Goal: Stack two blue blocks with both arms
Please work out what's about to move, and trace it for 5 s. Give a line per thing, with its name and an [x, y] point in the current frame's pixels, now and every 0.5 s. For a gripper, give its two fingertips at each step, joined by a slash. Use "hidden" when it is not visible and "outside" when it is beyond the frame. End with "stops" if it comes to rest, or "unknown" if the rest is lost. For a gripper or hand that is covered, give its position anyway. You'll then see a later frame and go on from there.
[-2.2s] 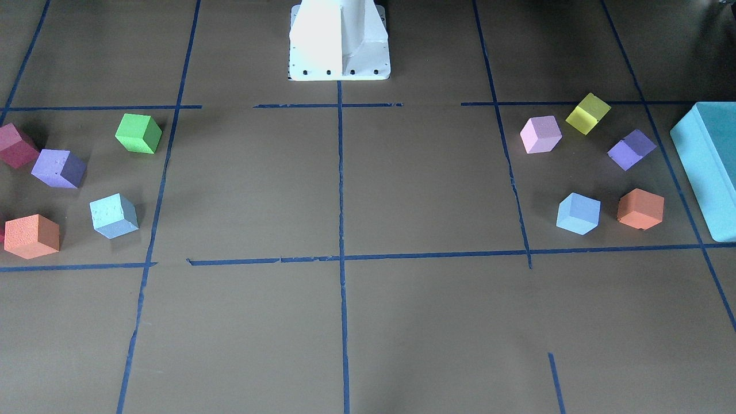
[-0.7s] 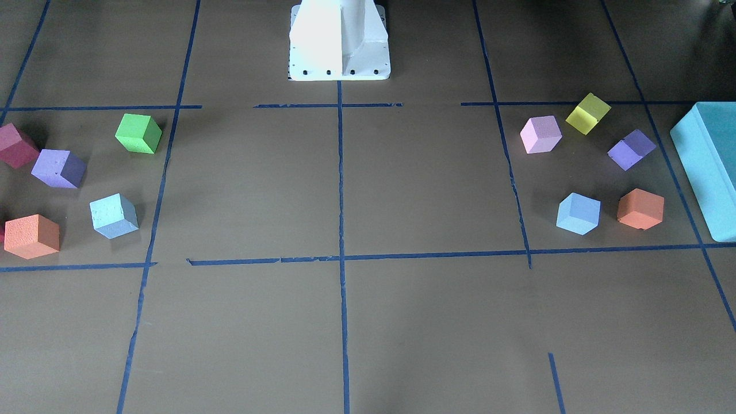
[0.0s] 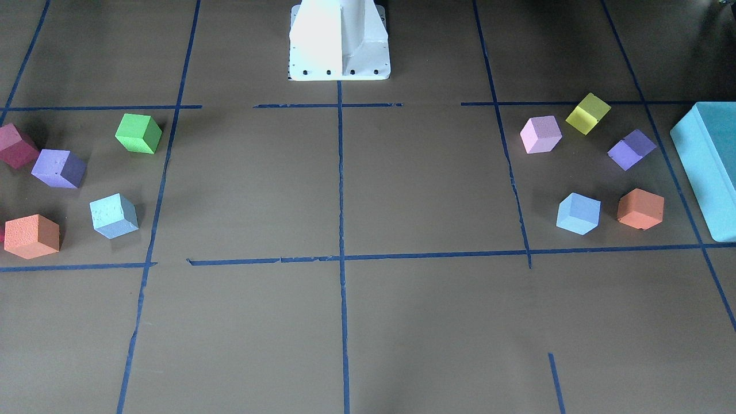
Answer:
light blue block: [114, 216] [114, 216] [114, 216] [114, 216] [162, 213] [236, 209] [304, 204] [328, 202] [340, 201] stops
robot's left gripper: outside outside outside outside outside outside outside outside/[734, 107] outside/[733, 107] outside/[733, 107] outside/[718, 106]
robot's right gripper: outside [85, 192]/[38, 208] [123, 204]/[79, 219] [136, 206]/[94, 221] [141, 214]/[115, 224] [214, 215]/[188, 222] [320, 206]/[295, 206] [351, 206]/[328, 204] [353, 204]/[330, 202] [354, 203]/[329, 203] [366, 192]/[325, 194]

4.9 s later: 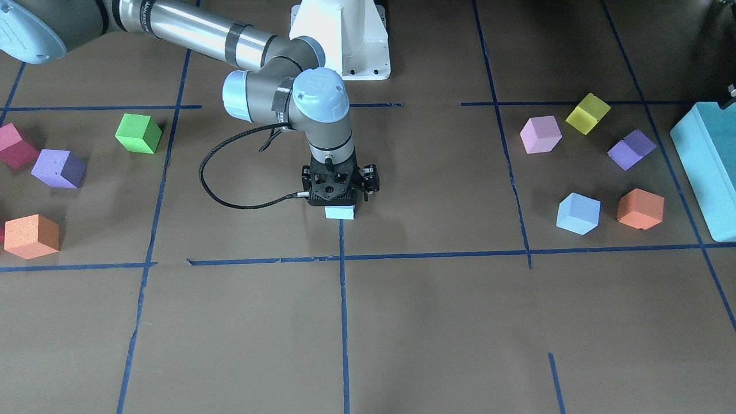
light blue block: [578, 214] [578, 214] [578, 214] [578, 214] [578, 214] [577, 214] [575, 214] [551, 207] [523, 199] [453, 194] [357, 191]
robot's left gripper: outside/[723, 106] [704, 152]/[665, 129] [647, 205]/[605, 181] [614, 233]/[573, 212] [603, 233]/[563, 216] [593, 227]/[554, 211] [597, 225]/[558, 212] [583, 222]/[556, 213] [524, 203]/[499, 197] [412, 190]/[384, 186] [365, 198]/[337, 193]
robot's right gripper: [365, 197]/[325, 198] [335, 165]/[291, 171] [290, 154]/[246, 160] [270, 155]/[226, 160] [267, 157]/[224, 162] [266, 159]/[223, 163] [266, 160]/[223, 164] [266, 160]/[222, 164] [234, 154]/[190, 158] [149, 153]/[102, 159] [135, 155]/[87, 161]

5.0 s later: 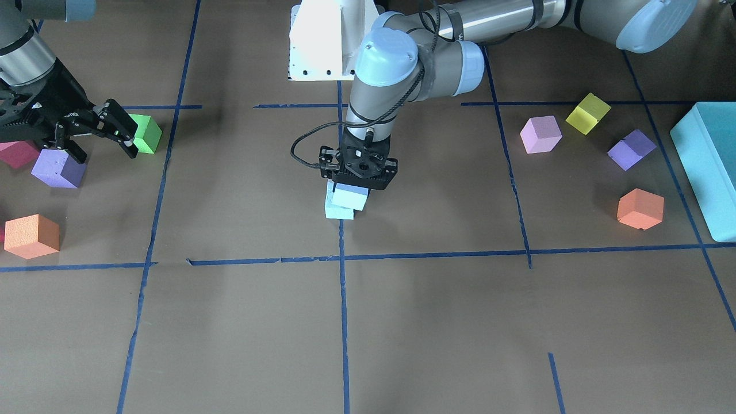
robot's left gripper: [364, 198]/[336, 193] [364, 194]/[336, 192] [353, 194]/[325, 193] [352, 196]/[324, 196] [353, 196]/[325, 196] [354, 196]/[326, 196] [358, 188]/[315, 187] [367, 156]/[321, 154] [431, 141]/[383, 135] [575, 139]/[523, 129] [723, 147]/[666, 131]
robot's right gripper: [135, 155]/[87, 161] [135, 159]/[87, 164] [134, 163]/[87, 167] [134, 165]/[87, 169] [134, 166]/[87, 169] [135, 167]/[88, 170] [135, 168]/[88, 171] [135, 171]/[89, 174] [122, 174]/[73, 178] [26, 178]/outside outside

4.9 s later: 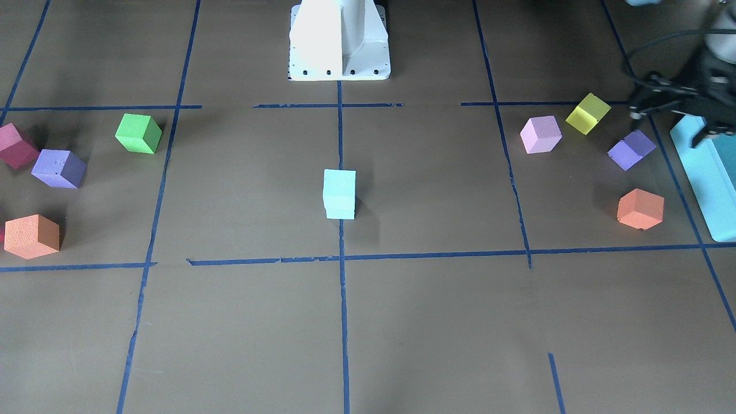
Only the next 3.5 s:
robot's left gripper: [689, 143]/[633, 128] outside outside outside outside outside stops

